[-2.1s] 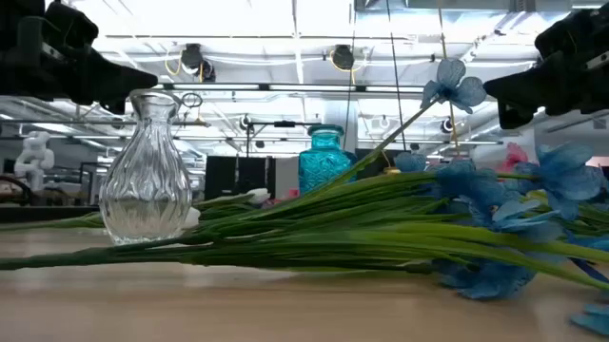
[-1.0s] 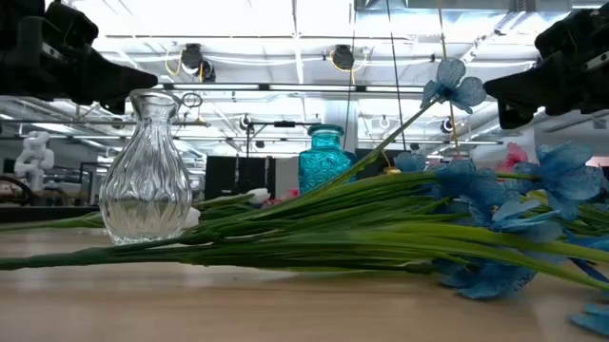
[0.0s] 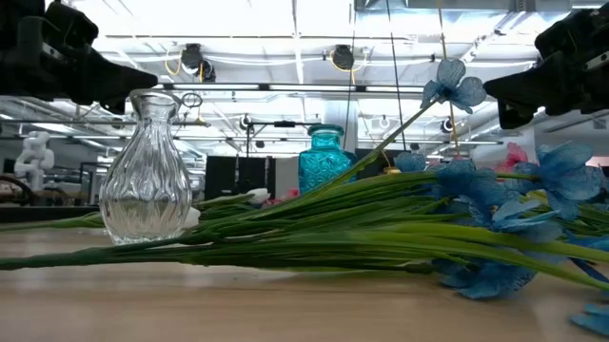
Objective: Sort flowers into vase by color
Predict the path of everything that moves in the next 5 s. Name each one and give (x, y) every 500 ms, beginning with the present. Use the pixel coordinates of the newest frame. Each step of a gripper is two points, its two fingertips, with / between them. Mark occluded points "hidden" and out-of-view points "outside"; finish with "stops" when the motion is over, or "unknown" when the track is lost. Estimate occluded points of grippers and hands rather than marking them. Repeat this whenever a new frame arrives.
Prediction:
robot's left gripper: (155, 83)/(155, 83) (155, 83)/(155, 83) (155, 83)/(155, 83) (155, 83)/(155, 83) (155, 83)/(155, 83) (155, 83)/(155, 83) (155, 83)/(155, 83) (156, 82)/(156, 82) (155, 85)/(155, 85) (150, 9)/(150, 9) outside
robot's right gripper: (484, 88)/(484, 88) (484, 88)/(484, 88) (484, 88)/(484, 88) (484, 88)/(484, 88) (484, 88)/(484, 88) (484, 88)/(484, 88) (484, 88)/(484, 88) (484, 88)/(484, 88) (484, 87)/(484, 87) (484, 89)/(484, 89) (472, 95)/(472, 95)

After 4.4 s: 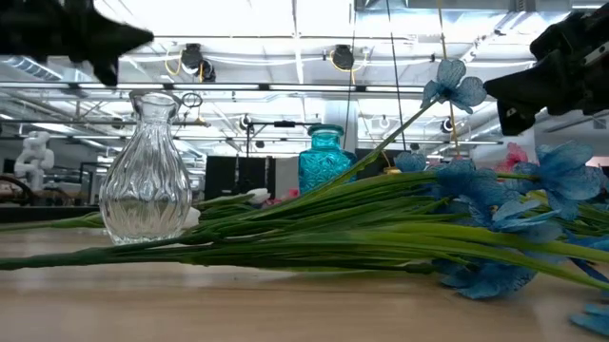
robot's left gripper: (154, 35)/(154, 35) outside (234, 18)/(234, 18) (238, 42)/(238, 42) (242, 64)/(242, 64) (239, 93)/(239, 93) (207, 132)/(210, 132) (197, 172)/(203, 175) (194, 178)/(197, 181) (190, 194)/(193, 198) (190, 200)/(196, 202)
robot's right gripper: (484, 88)/(484, 88) (472, 94)/(472, 94) (471, 82)/(471, 82) outside (428, 57)/(428, 57) (415, 51)/(415, 51) (404, 68)/(404, 68) (410, 78)/(410, 78) (419, 87)/(419, 87) stops

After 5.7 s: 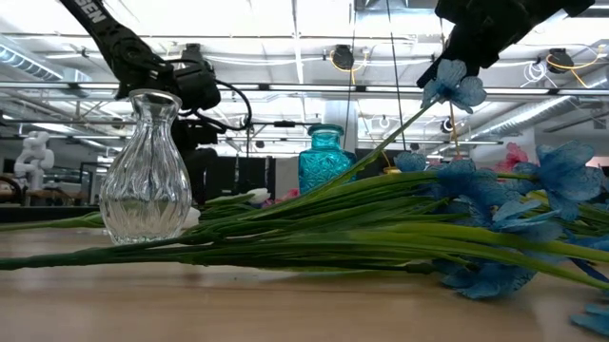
white tulip with green stem: (209, 203) (209, 203) (209, 204) (209, 204) (213, 128) (229, 68) (248, 24) (264, 20) (264, 28) (271, 35) (269, 39)
robot's left gripper: (190, 198)/(202, 201) (193, 214)/(202, 218) (197, 207)/(201, 210) (198, 208)/(199, 208) (201, 149)/(201, 149) (240, 18)/(240, 17) outside outside outside outside outside
robot's right gripper: (417, 85)/(417, 85) (414, 81)/(414, 81) (414, 81)/(414, 81) (413, 80)/(413, 80) (403, 80)/(403, 80) (385, 77)/(385, 77) (370, 46)/(370, 46) outside outside outside outside

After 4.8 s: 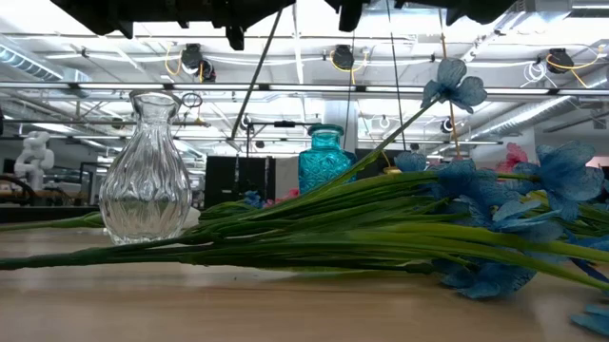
white tulip with green stem: (269, 39) (269, 38) (272, 46) hidden hidden (419, 22) (419, 19) (418, 22) (419, 36) (418, 44) (420, 58)
robot's left gripper: outside outside (293, 3)/outside (267, 13)/outside (255, 47)/(256, 29) (253, 56)/(255, 40) (253, 83)/(257, 74) (258, 102)/(265, 96) (250, 132)/(261, 127) (243, 143)/(254, 137) (242, 146)/(253, 141)
robot's right gripper: outside outside outside outside outside outside outside outside outside outside (428, 4)/(428, 4)

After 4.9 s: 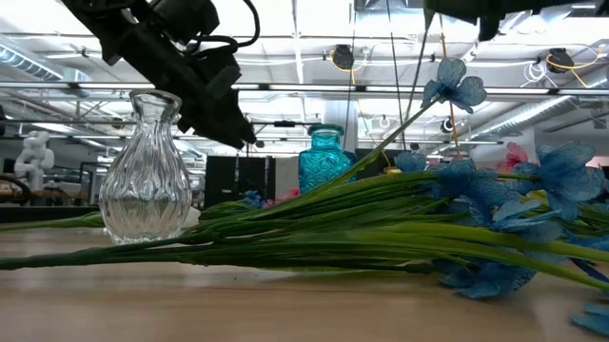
white tulip with green stem: (420, 57) (420, 63) (418, 69) (414, 73) (411, 78) (410, 81) (410, 85) (411, 93) (410, 102) (408, 110) (410, 116)
robot's right gripper: (428, 5)/(428, 5) (427, 17)/(427, 17) (421, 27)/(421, 27) (414, 35)/(414, 35) (411, 43)/(411, 43) (408, 46)/(408, 46) (409, 53)/(409, 53) (412, 65)/(412, 65) (412, 73)/(412, 73) (407, 86)/(407, 86) (406, 88)/(407, 89)

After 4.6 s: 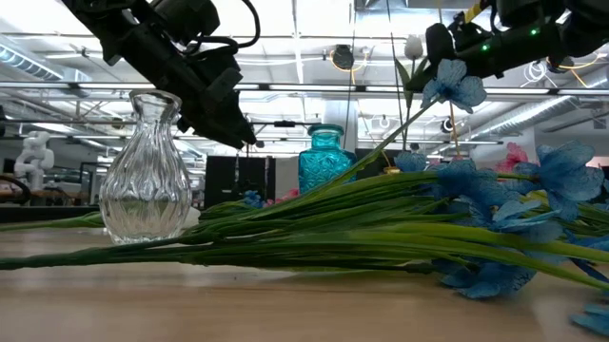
white tulip with green stem: (408, 112) (410, 116) (412, 121) (412, 124) stops
robot's right gripper: (407, 87)/(407, 87) (406, 89)/(408, 90) (403, 88)/(412, 96) (403, 85)/(421, 100) (408, 83)/(425, 99) (408, 86)/(426, 101) (420, 91)/(437, 106) (429, 107)/(448, 124) (431, 108)/(447, 128) (432, 102)/(441, 124) (455, 65)/(450, 105)

